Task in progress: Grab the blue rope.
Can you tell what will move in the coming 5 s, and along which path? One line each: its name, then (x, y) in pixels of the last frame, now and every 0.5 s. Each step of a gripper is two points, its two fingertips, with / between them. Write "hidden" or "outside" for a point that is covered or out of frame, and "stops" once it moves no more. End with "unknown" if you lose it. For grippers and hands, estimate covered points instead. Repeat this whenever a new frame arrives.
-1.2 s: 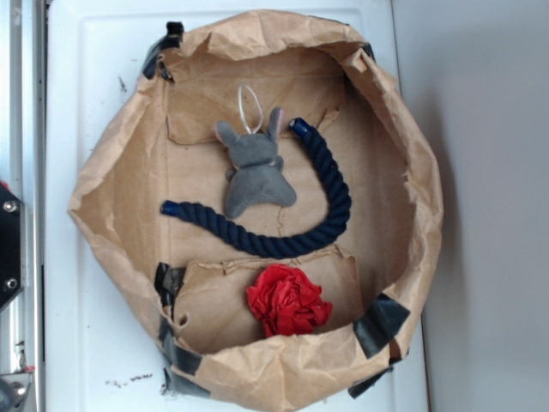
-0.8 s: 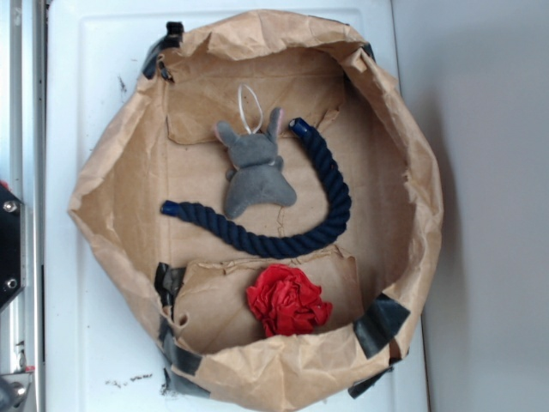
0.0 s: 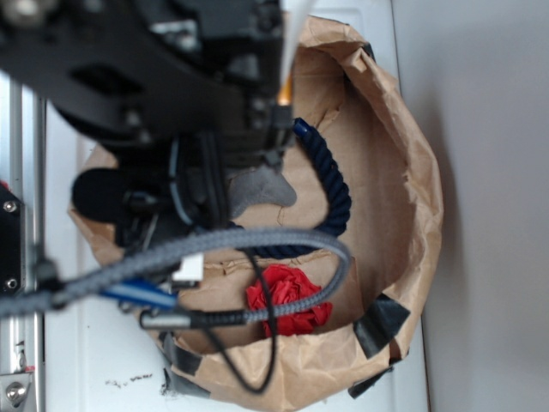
red crumpled paper: (287, 301) (287, 301) (287, 303) (287, 308) (290, 312) stops
black robot gripper: (167, 185)/(227, 185) (214, 165)/(270, 174) (236, 171)/(290, 178) (230, 181)/(274, 187) (233, 185)/(258, 190) (219, 181)/(248, 188) (213, 174)/(251, 180) (219, 165)/(270, 169) (217, 183)/(267, 189) (220, 200)/(267, 209) (230, 205)/(264, 216)

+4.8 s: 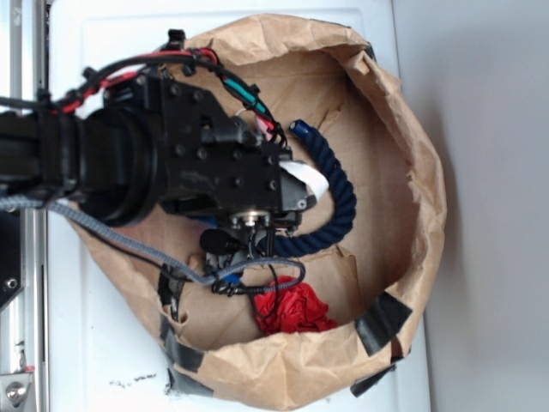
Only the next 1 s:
dark blue rope: (287, 211) (291, 210) (258, 209)
black robot gripper: (226, 203)/(269, 215) (238, 208)/(256, 217) (195, 210)/(202, 227)

